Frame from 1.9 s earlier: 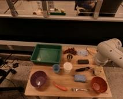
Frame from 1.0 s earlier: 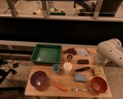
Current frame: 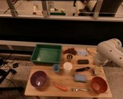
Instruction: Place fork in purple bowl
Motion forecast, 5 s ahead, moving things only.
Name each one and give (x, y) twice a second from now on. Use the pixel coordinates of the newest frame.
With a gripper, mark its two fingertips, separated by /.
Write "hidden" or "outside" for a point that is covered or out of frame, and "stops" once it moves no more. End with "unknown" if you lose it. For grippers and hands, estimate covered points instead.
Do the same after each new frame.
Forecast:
robot's right gripper: (96, 73)/(93, 58) (96, 73)/(93, 58) (96, 73)/(93, 58) (96, 73)/(93, 58) (96, 74)/(92, 60) (96, 79)/(91, 63) (98, 86)/(92, 69) (98, 90)/(90, 72) (98, 90)/(90, 72) (97, 95)/(90, 76) outside/(84, 82)

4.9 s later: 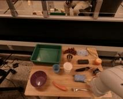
robot's right gripper: outside/(85, 81) outside/(80, 83) outside/(78, 84) outside/(78, 83) outside/(78, 84) outside/(77, 84) outside/(78, 83) outside/(80, 84) outside/(80, 84) stops

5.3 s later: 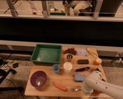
metal fork: (81, 90) (81, 90) (81, 90) (80, 91) (80, 94) (80, 93) (80, 93) (79, 93) (77, 91) (74, 90) (66, 89)
robot's right gripper: outside/(80, 85) outside/(80, 85) outside/(80, 85) outside/(80, 87) (82, 98)/(80, 88) (82, 97)/(80, 89) (81, 95)/(80, 91) (81, 94)/(80, 90) (79, 93)/(78, 89) (77, 92)/(76, 87) (69, 91)/(68, 86)

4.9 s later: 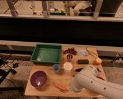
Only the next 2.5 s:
metal fork: (68, 90) (57, 88) (49, 84) (46, 79) (44, 79) (44, 79)
robot's right gripper: (71, 91)/(69, 87) (60, 90)/(58, 86) (52, 86)/(50, 82) (49, 82)/(47, 79) (48, 82)/(46, 79) (48, 82)/(46, 79)

